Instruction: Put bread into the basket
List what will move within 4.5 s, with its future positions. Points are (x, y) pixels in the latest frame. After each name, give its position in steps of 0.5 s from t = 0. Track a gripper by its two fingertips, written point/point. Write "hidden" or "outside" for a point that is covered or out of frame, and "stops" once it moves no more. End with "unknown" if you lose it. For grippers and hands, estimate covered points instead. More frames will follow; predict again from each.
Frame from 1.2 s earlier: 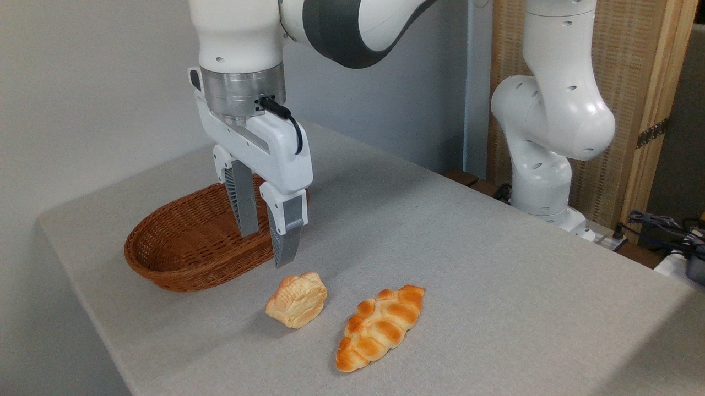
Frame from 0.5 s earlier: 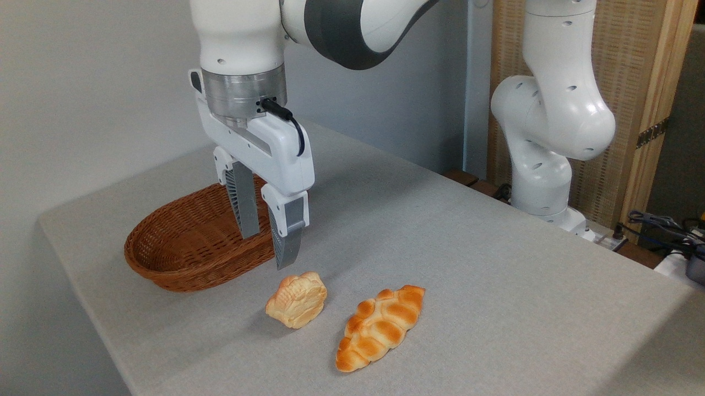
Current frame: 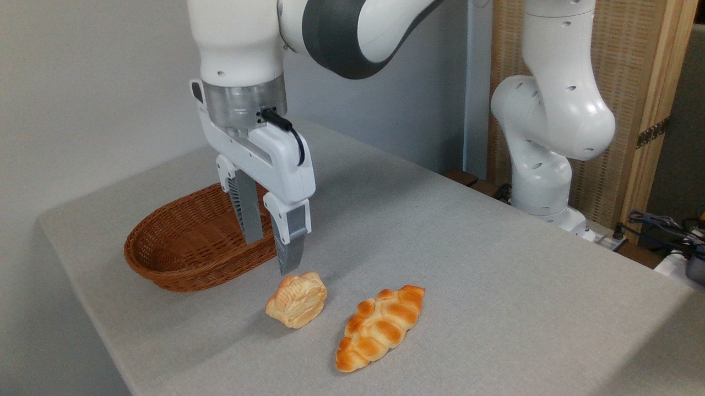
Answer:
small pale puff pastry: (297, 300) (297, 300) (297, 300) (297, 300) (295, 300) (283, 289) (251, 263) (218, 236) stops
robot gripper with gray fingers: (254, 240)/(289, 272) (279, 262)/(313, 292) (288, 287)/(318, 306) (291, 290)/(311, 304) (293, 290)/(310, 303) (280, 278)/(296, 290) (248, 252)/(264, 265) (216, 225)/(231, 240) (200, 209)/(220, 234) (207, 228)/(237, 260)

